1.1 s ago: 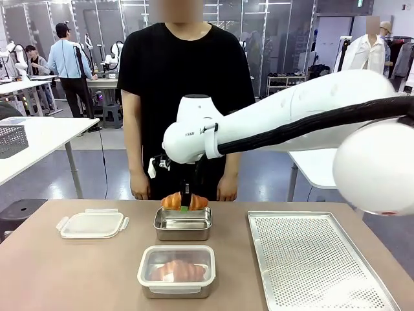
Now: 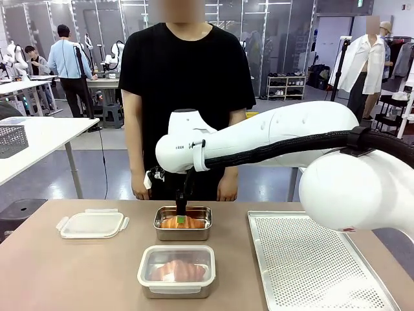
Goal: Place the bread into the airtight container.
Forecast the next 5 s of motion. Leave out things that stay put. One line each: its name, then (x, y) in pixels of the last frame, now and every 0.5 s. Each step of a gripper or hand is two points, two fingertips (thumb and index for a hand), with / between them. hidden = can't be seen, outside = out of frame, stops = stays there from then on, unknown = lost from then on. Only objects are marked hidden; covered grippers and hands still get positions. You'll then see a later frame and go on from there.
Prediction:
clear plastic lid with white clips: (92, 224) (92, 224) (92, 224) (92, 224) (92, 224) (92, 224) (92, 224) (110, 212) (132, 211) (154, 213) (177, 215)
human hand on the left: (150, 196)/(147, 201) (150, 196)/(146, 201) (148, 197)/(144, 201) (144, 197)/(140, 201) (139, 196)/(136, 200) (135, 196)/(131, 199) (109, 204)/(103, 211) (124, 198)/(115, 203) (137, 201)/(127, 207) (147, 207)/(136, 215) (158, 213)/(145, 223)
human hand on the right: (218, 198)/(222, 203) (217, 198)/(221, 203) (215, 198)/(219, 203) (212, 198)/(216, 203) (209, 199)/(213, 202) (207, 199)/(211, 202) (206, 198)/(210, 202) (207, 197)/(210, 201) (205, 203)/(211, 208) (203, 210)/(213, 218) (202, 218)/(214, 227)
robot's right gripper: (182, 207)/(180, 222) (182, 205)/(181, 220) (182, 205)/(181, 220) (182, 205)/(181, 220) (183, 205)/(181, 220) (198, 168)/(194, 181) (266, 137)/(254, 148) (339, 107)/(316, 119) (398, 78)/(368, 88) outside/(392, 82) outside/(380, 82)

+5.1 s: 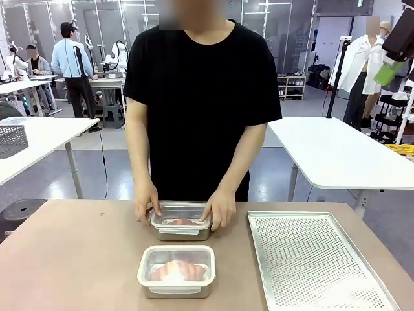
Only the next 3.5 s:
human hand on the left: (160, 214)/(147, 224) (169, 209)/(154, 223) (178, 211)/(170, 231) (183, 203)/(183, 227) (176, 212)/(173, 232) (170, 204)/(161, 216) (151, 190)/(149, 196) (153, 194)/(149, 200)
human hand on the right: (201, 220)/(214, 229) (193, 208)/(203, 222) (180, 211)/(190, 228) (182, 202)/(185, 234) (191, 220)/(191, 234) (211, 195)/(222, 204) (235, 182)/(243, 188) (239, 185)/(240, 190)
robot's right gripper: outside/(381, 82) outside/(381, 82) outside/(381, 82) outside/(408, 71) outside stops

